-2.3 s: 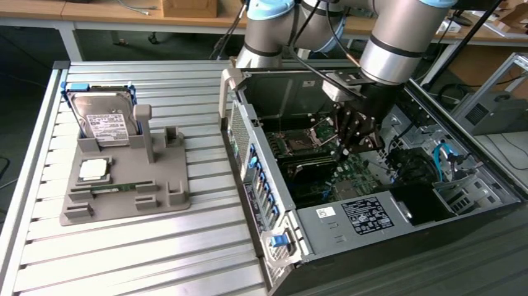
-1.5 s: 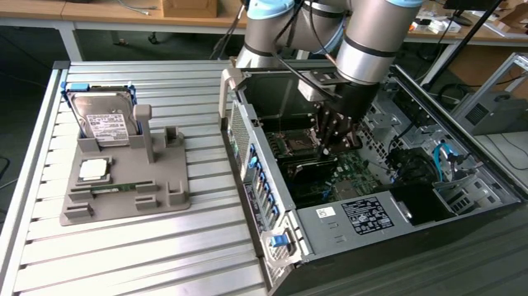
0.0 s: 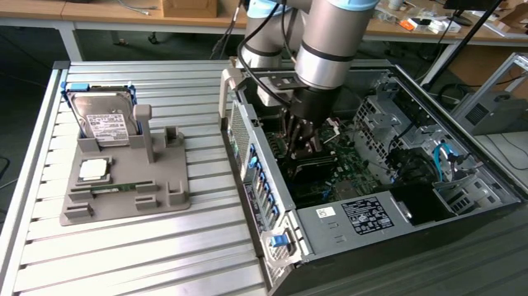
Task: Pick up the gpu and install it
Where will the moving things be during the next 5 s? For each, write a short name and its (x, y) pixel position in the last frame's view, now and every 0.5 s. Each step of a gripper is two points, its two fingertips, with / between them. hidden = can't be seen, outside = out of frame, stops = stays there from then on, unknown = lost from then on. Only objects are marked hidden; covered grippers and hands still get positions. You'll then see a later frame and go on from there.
gripper: (289, 162)/(289, 163) (288, 164)/(288, 164) (286, 164)/(286, 165) (284, 166)/(284, 166) (281, 167)/(281, 167) (279, 168)/(279, 168) stops

